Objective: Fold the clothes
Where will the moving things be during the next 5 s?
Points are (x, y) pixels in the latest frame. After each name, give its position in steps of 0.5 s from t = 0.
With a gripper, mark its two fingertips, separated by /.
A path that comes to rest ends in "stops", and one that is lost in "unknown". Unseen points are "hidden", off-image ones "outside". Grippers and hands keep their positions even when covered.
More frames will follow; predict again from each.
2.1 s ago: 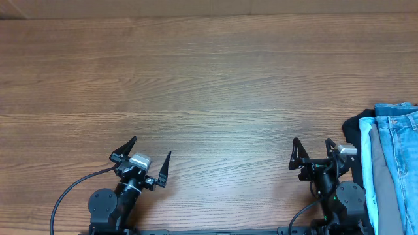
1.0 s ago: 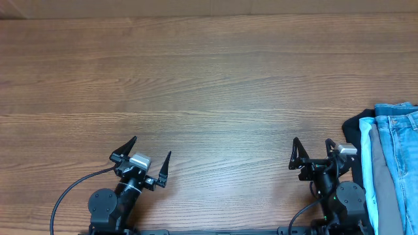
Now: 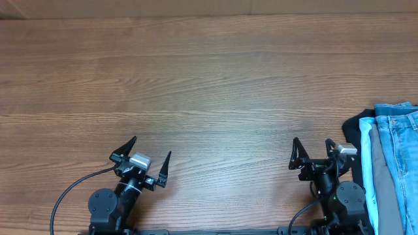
blue jeans: (402, 157) (402, 157) (402, 157) (402, 157) hidden (402, 157) (402, 157) (402, 157) (404, 157) (413, 165) (356, 144)
robot's left gripper: (136, 137)/(169, 152) (136, 137)/(169, 152) (143, 138)/(174, 155) (123, 127)/(162, 143) (123, 102)/(161, 110) (132, 108)/(166, 112) (136, 107)/(169, 110) (136, 107)/(169, 109) (137, 108)/(169, 110) (146, 112)/(176, 114) (108, 79)/(144, 84)
robot's right gripper: (296, 139)/(327, 141) (295, 140)/(326, 141) (283, 145)/(311, 140) (290, 142)/(321, 145) (308, 98)/(340, 113) (378, 90)/(402, 115) (373, 110)/(397, 130) (375, 120)/(398, 135) (393, 126)/(394, 127) outside outside

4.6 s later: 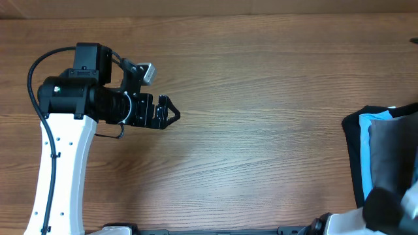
blue jeans: (415, 166) (342, 139) (297, 132) (272, 138) (245, 143) (214, 141) (183, 139) (165, 138) (165, 138) (159, 124) (161, 123)
robot's left gripper: (150, 113)/(179, 115) (90, 72)/(130, 78) (57, 69)/(113, 83) (128, 81)/(138, 82) (161, 101)/(161, 101) (144, 112)/(144, 112) (67, 130)/(67, 130) (53, 84)/(53, 84) (74, 89)/(75, 89) (70, 91)/(77, 88) (48, 97)/(70, 86)
robot's right gripper: outside outside (173, 47)/(201, 41) (319, 20)/(356, 24) (303, 41)/(346, 48) (291, 48)/(329, 56) (270, 56)/(307, 62) (282, 108)/(295, 111) (271, 153)/(271, 153) (265, 110)/(266, 111) (291, 94)/(297, 99)

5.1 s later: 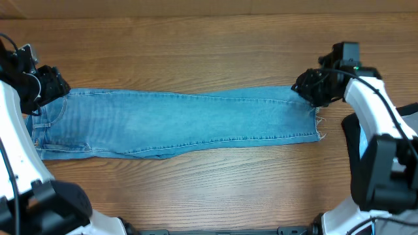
blue jeans: (162, 123) (162, 123) (162, 123) (162, 122) (162, 122) (157, 119) (152, 117) (152, 117) (152, 117) (157, 116) (164, 117)
robot's left gripper: (48, 99)/(69, 88) (15, 113)/(28, 99) (19, 106)/(34, 90) (31, 105)/(39, 96) (40, 92)/(40, 92) (16, 83)/(16, 83) (12, 88)/(12, 88) (12, 89)/(12, 88) (12, 88)/(12, 88) (4, 86)/(10, 82) (12, 87)/(27, 78)
robot's right gripper: (293, 88)/(300, 93) (295, 93)/(304, 98) (295, 96)/(304, 102) (295, 96)/(304, 102) (298, 98)/(307, 103) (308, 95)/(318, 101) (299, 107)/(310, 113) (304, 116)/(311, 120) (305, 114)/(306, 114) (325, 93)/(325, 93) (324, 88)/(324, 88)

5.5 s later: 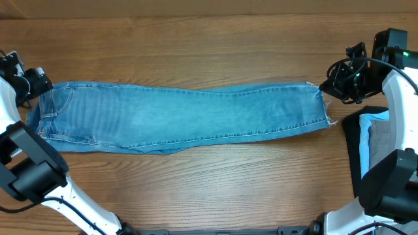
blue jeans: (171, 117) (171, 117) (171, 117) (171, 117) (171, 117) (174, 107) (178, 96) (180, 98) (181, 104) (182, 107) (182, 108)
robot's left gripper: (29, 93)/(50, 82) (67, 84)/(90, 81) (82, 80)/(108, 82) (95, 89)/(102, 89) (89, 93)/(106, 92) (93, 91)/(93, 91) (67, 65)/(67, 65) (57, 68)/(57, 68) (71, 72)/(72, 72) (90, 79)/(91, 79) (100, 115)/(100, 114)
robot's right gripper: (320, 88)/(320, 89) (320, 89)/(320, 89) (320, 90)/(320, 90) (320, 90)/(320, 90) (320, 90)/(320, 90) (321, 82)/(321, 83) (325, 75)/(325, 75) (334, 75)/(335, 75) (330, 67)/(330, 67) (320, 54)/(320, 54) (324, 91)/(324, 91)

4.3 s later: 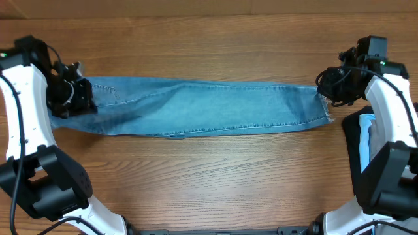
blue jeans: (182, 107) (182, 108) (183, 109) (184, 114) (176, 122) (176, 122) (176, 123) (171, 128) (165, 136) (165, 142) (168, 144)
robot's left gripper: (97, 109)/(97, 109) (83, 85)/(84, 85) (114, 142)/(114, 142) (96, 153)/(96, 153) (71, 158)/(83, 151) (81, 155)/(89, 150) (78, 166)/(90, 157) (84, 165)/(84, 165) (56, 198)/(56, 197) (64, 159)/(65, 156) (82, 113)/(86, 111)
robot's right gripper: (318, 89)/(318, 89) (333, 58)/(333, 58) (321, 115)/(322, 115) (359, 137)/(361, 138) (342, 131)/(348, 136) (323, 144)/(323, 145) (346, 150)/(350, 153) (329, 134)/(334, 138) (322, 122)/(330, 128) (322, 163)/(322, 163) (341, 117)/(341, 117)

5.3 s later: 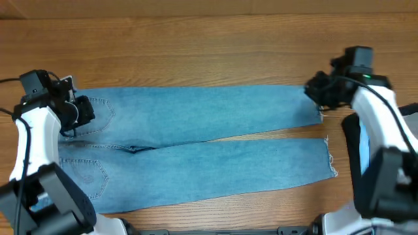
blue jeans: (168, 144) (174, 142) (179, 139) (180, 137) (176, 131) (172, 122) (172, 122) (172, 122) (172, 122) (175, 119) (175, 118)
robot's left gripper: (89, 113)/(90, 113) (90, 119)/(93, 118) (86, 122)/(98, 117) (96, 104)/(97, 104) (94, 80)/(94, 80) (78, 60)/(85, 58) (53, 58)/(70, 53) (33, 94)/(50, 85) (17, 133)/(31, 121) (33, 150)/(47, 136) (38, 169)/(52, 147)
robot's right gripper: (307, 92)/(307, 93) (298, 87)/(298, 87) (323, 75)/(323, 75) (335, 71)/(335, 71) (304, 57)/(304, 57) (305, 76)/(305, 76) (314, 93)/(314, 93) (324, 86)/(329, 90) (321, 94)/(321, 94) (333, 71)/(341, 82) (344, 44)/(356, 56)

